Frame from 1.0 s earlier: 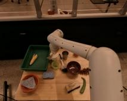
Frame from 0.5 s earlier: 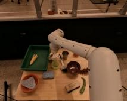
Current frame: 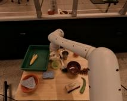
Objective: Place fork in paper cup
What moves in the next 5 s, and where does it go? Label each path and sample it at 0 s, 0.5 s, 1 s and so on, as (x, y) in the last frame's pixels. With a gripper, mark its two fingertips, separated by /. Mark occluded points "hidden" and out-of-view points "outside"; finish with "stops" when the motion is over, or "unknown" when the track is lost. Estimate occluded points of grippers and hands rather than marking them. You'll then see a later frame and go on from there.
robot gripper: (56, 59)/(55, 50) (61, 58)/(51, 51) (59, 56)/(51, 51) stops

